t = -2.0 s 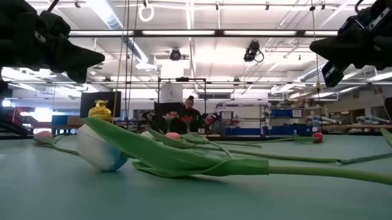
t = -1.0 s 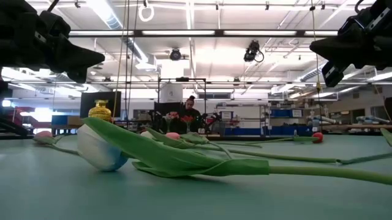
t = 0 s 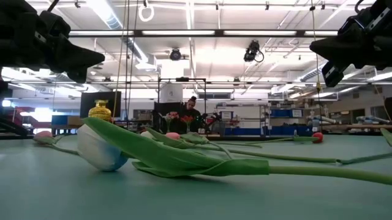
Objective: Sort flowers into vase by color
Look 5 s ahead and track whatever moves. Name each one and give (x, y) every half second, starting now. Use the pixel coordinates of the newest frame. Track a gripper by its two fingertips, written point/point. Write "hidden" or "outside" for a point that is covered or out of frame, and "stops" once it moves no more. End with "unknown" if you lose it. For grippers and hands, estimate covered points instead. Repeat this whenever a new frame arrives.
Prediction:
robot's left gripper: (103, 59)/(102, 58) (103, 59)/(102, 58) (103, 59)/(102, 58) (103, 59)/(102, 58) (103, 59)/(102, 58) (108, 58)/(108, 56) (109, 56)/(109, 54) (113, 83)/(113, 81) (126, 82)/(126, 81) (128, 85)/(129, 82) (118, 100)/(120, 98)
robot's right gripper: (311, 47)/(309, 49) (311, 47)/(309, 49) (309, 48)/(307, 50) (309, 48)/(307, 51) (309, 48)/(307, 50) (309, 48)/(307, 50) (308, 21)/(307, 24) (295, 80)/(295, 81) (288, 89)/(289, 90) (277, 99)/(279, 101) (295, 120)/(297, 121)

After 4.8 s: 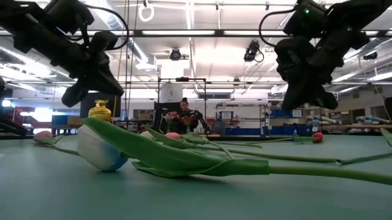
dark pink tulip: (383, 153) (383, 153) (383, 153) (383, 153) (381, 152) (380, 145) (325, 113) (318, 54) (304, 35) (290, 15) (288, 12)
robot's left gripper: (122, 95)/(124, 93) (120, 100)/(121, 98) (119, 101)/(121, 97) (119, 101)/(121, 97) (118, 101)/(121, 96) (119, 100)/(121, 96) (138, 68)/(138, 64) (162, 47)/(162, 36) (234, 10)/outside outside outside
robot's right gripper: (283, 111)/(285, 113) (341, 124)/(344, 125) (375, 119)/outside outside (384, 159)/outside (385, 153)/(388, 153) (303, 101)/(304, 101) (297, 40)/(298, 40) outside outside outside

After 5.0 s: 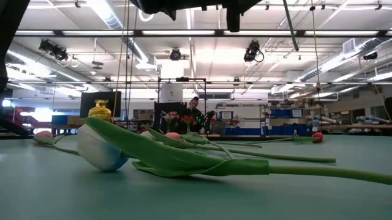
dark pink tulip: (288, 12) (285, 11) (280, 15) (276, 18) hidden hidden hidden hidden hidden hidden hidden
robot's left gripper: outside outside outside outside (260, 18)/outside (251, 15)/outside (255, 4)/outside stops

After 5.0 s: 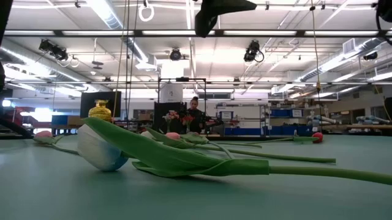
robot's left gripper: (255, 5)/outside (248, 20)/(257, 1) (226, 54)/(235, 40) (217, 65)/(226, 53) (200, 75)/(209, 65) (181, 41)/(188, 30) (177, 41)/(183, 30) (165, 41)/(170, 31) (141, 49)/(142, 41) (115, 77)/(114, 71) (95, 96)/(93, 91)
robot's right gripper: outside outside outside outside outside outside/(385, 8) (323, 4)/(331, 19) (268, 39)/(278, 49) (227, 82)/(239, 91) (203, 132)/(216, 139) (204, 147)/(212, 151)

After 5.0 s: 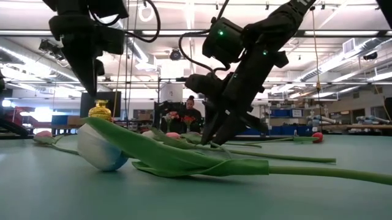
pink tulip: (190, 141) (206, 114) (215, 77) (221, 37) (226, 15) (227, 18) (228, 21) (223, 22) (235, 15) hidden hidden
robot's left gripper: (95, 96)/(93, 91) (125, 84)/(126, 74) (179, 27)/(181, 12) outside outside outside outside outside outside outside outside
robot's right gripper: (204, 147)/(212, 151) (197, 118)/(198, 118) (202, 28)/(202, 29) outside outside outside outside outside outside outside outside

